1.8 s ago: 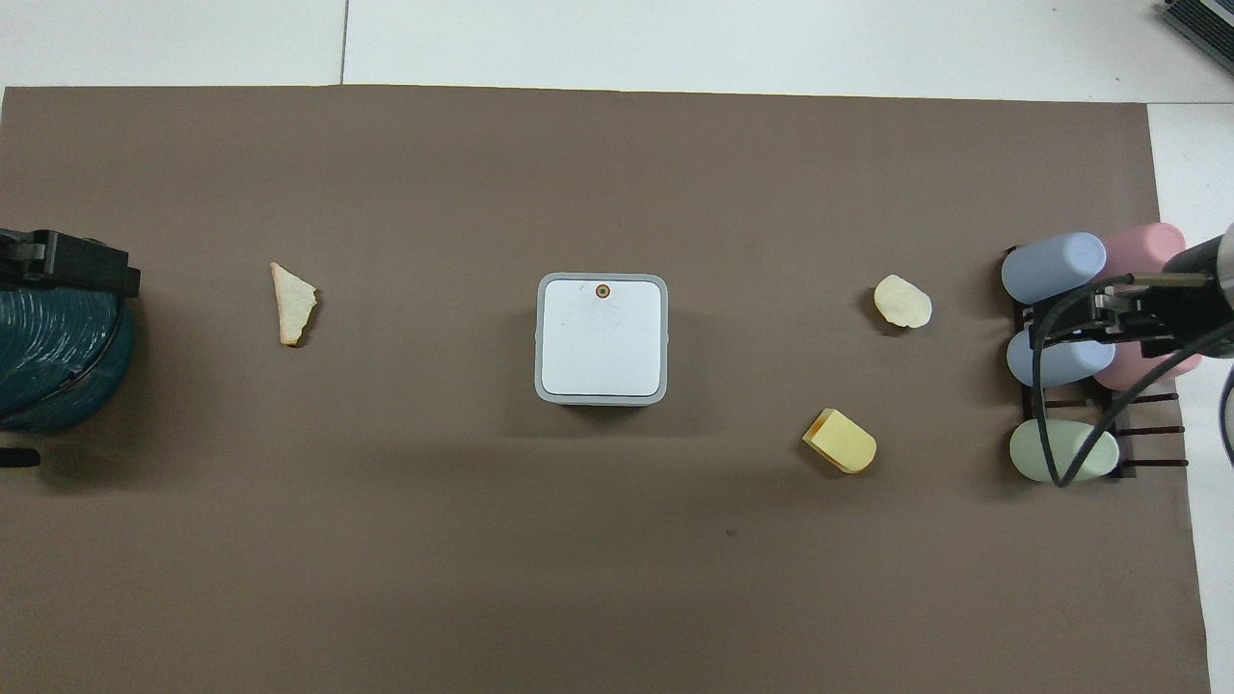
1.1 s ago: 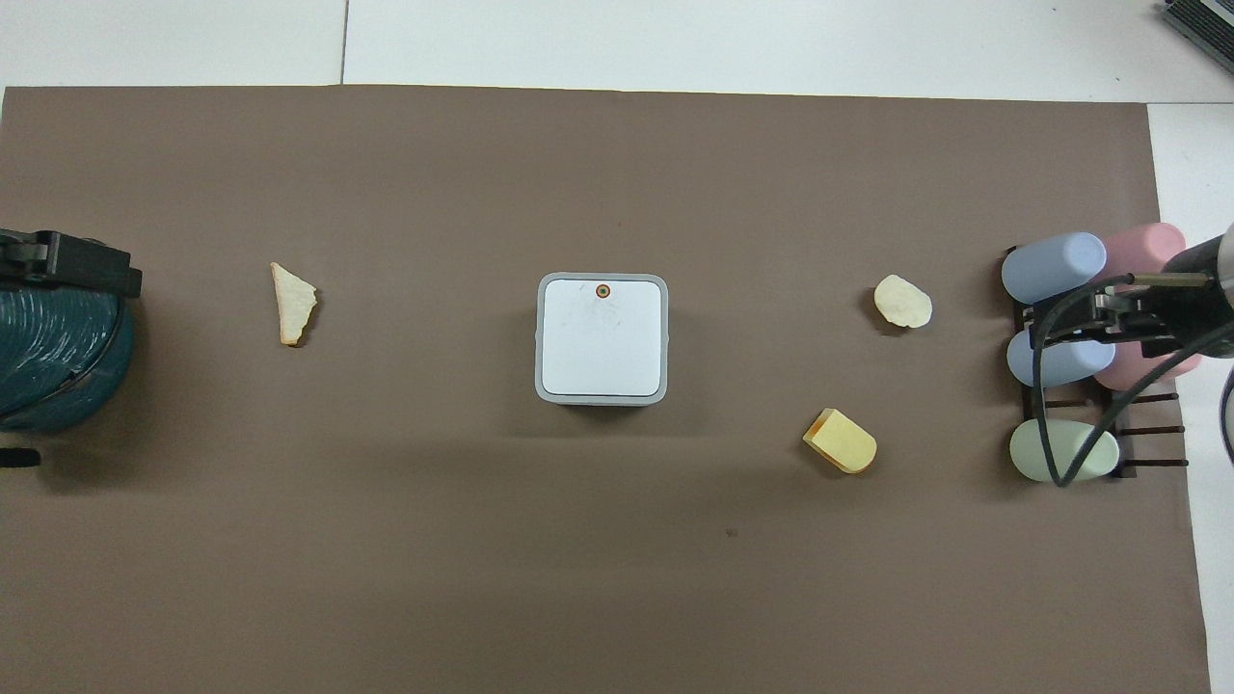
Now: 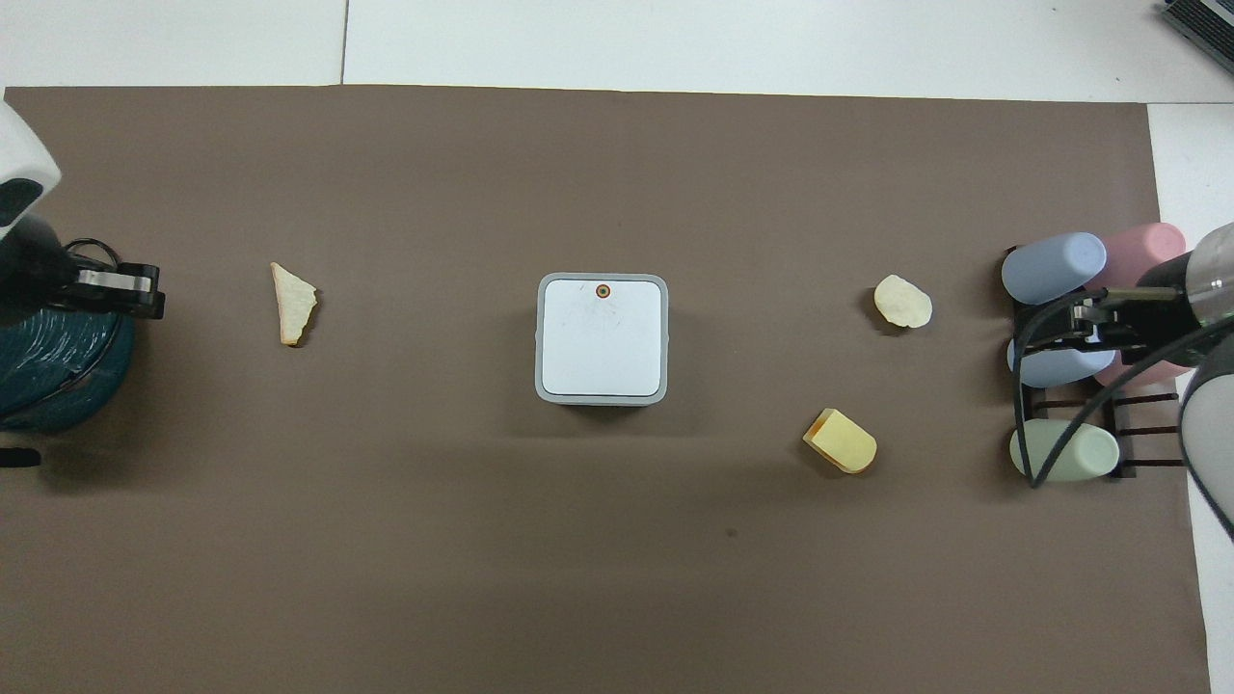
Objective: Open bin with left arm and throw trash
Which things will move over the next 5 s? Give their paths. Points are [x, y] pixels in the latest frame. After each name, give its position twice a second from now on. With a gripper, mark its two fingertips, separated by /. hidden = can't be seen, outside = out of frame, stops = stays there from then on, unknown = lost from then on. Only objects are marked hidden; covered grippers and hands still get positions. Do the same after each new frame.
white bin lid: [602, 337] [602, 337] [602, 337] [602, 337] [602, 337] [602, 337] [602, 339] [602, 366] [602, 376] stops
pale oval bread piece: [902, 301] [902, 301] [902, 301] [902, 301] [902, 301] [902, 301] [895, 297] [842, 260] [752, 233] [660, 267] [618, 325]
robot's left gripper: [153, 303]/[136, 302] [336, 330]/[334, 330] [503, 332]/[502, 332] [563, 299]/[562, 299] [603, 316]/[601, 316] [609, 313]/[608, 313] [587, 302]/[586, 302] [443, 241]/[439, 242] [373, 226]/[321, 235] [338, 257]/[264, 264] [327, 291]/[259, 294]
robot's right gripper: [1125, 350]/[1024, 343] [1082, 377]/[989, 371] [1052, 365]/[965, 360] [1018, 348]/[937, 344] [949, 295]/[878, 300] [950, 276]/[884, 292] [914, 281]/[869, 296] [857, 251]/[851, 251] [772, 197]/[767, 192] [676, 263]/[672, 258] [617, 320]/[613, 315]

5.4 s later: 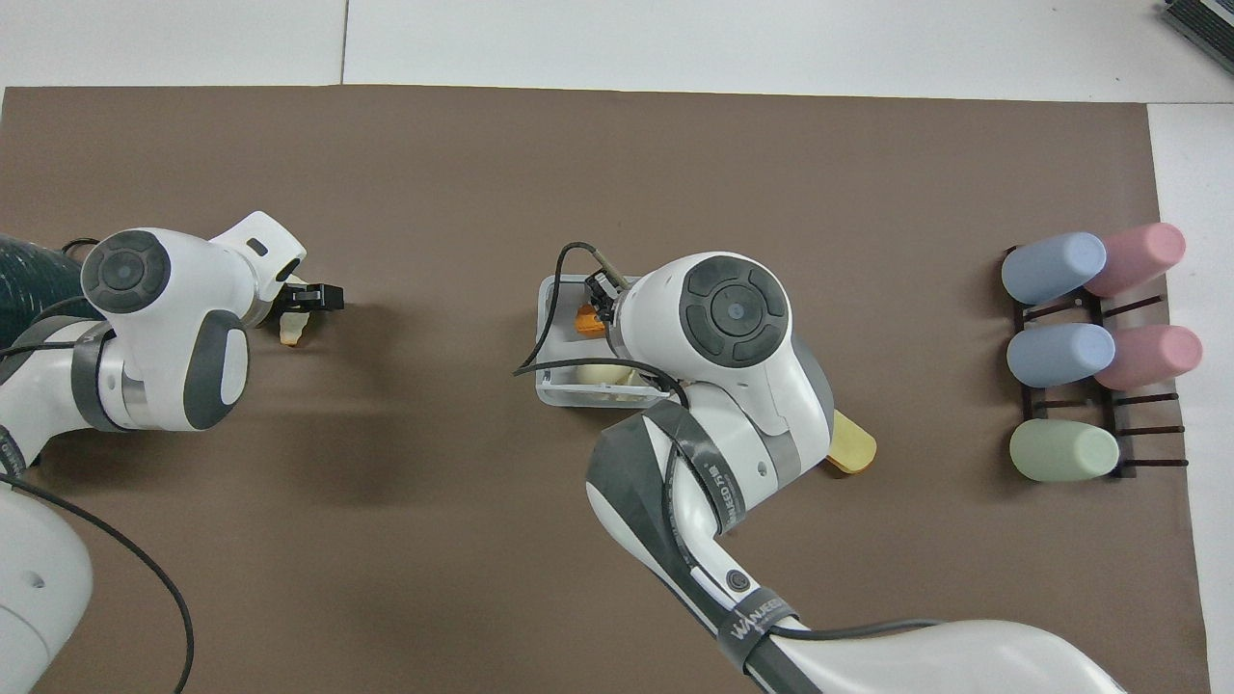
triangular bread piece: [293, 303] [307, 304] [351, 293] [498, 311] [619, 346] stops
yellow bread chunk with crust: [839, 441] [839, 441] [839, 441] hidden hidden [839, 441] [842, 444] [826, 400] [798, 325] [758, 269] [646, 301]
robot's left gripper: [324, 298]/[260, 301] [323, 299]/[293, 299] [353, 274]/[338, 273] [516, 297]/[499, 299] [612, 339]/[596, 342] [628, 335]/[577, 346] [634, 325]/[555, 342] [415, 251]/[324, 264] [206, 248]/[102, 246] [166, 267]/[49, 263] [181, 284]/[67, 281]
robot's right gripper: [628, 350]/[605, 318] [652, 333]/[615, 284] [734, 311]/[681, 258] [800, 345]/[740, 298] [854, 383]/[791, 345] [867, 433]/[804, 398] [868, 441]/[808, 408] [838, 432]/[813, 414] [819, 311]/[813, 305] [760, 250]/[755, 243] [660, 289]/[655, 282]

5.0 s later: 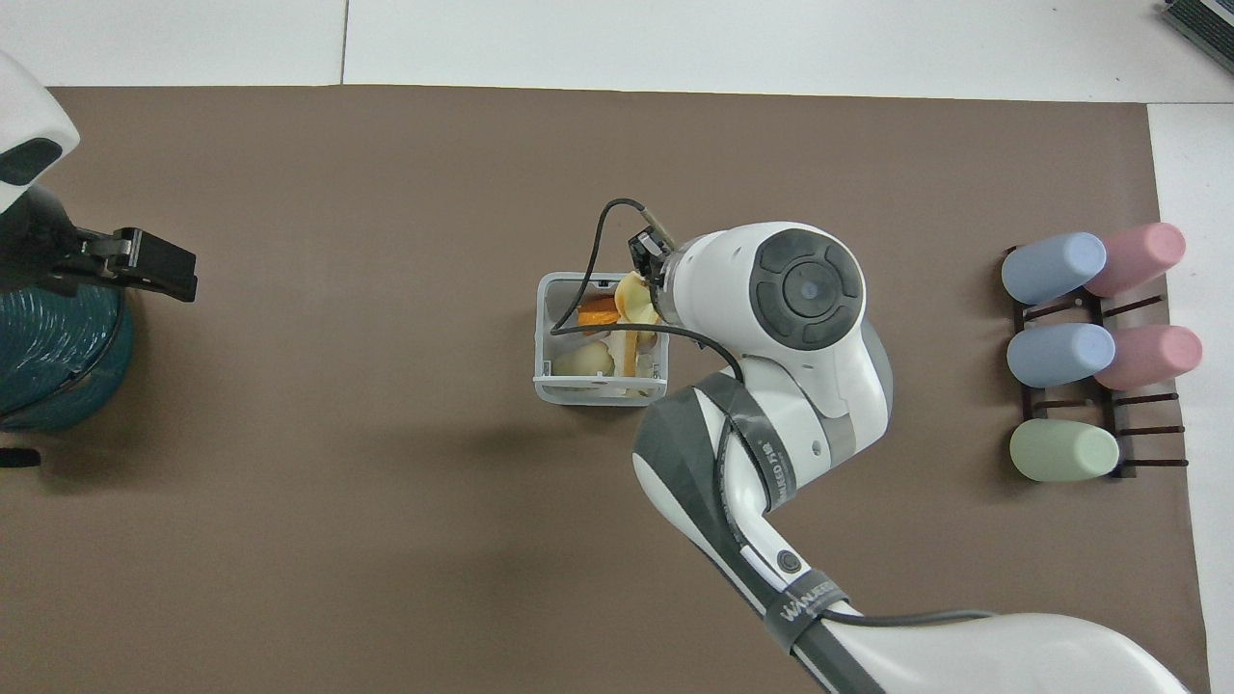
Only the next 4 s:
yellow bread chunk with crust: [640, 303] [589, 339] [578, 330] stops
robot's right gripper: [656, 292]/[651, 285] [630, 337]/[605, 304] [677, 333]/[623, 275] [828, 288]/[749, 253] [1021, 282]/[931, 253] [1116, 304]/[1014, 290] [1147, 314]/[1041, 309] [1121, 334]/[1018, 338] [1117, 338]/[1015, 343]

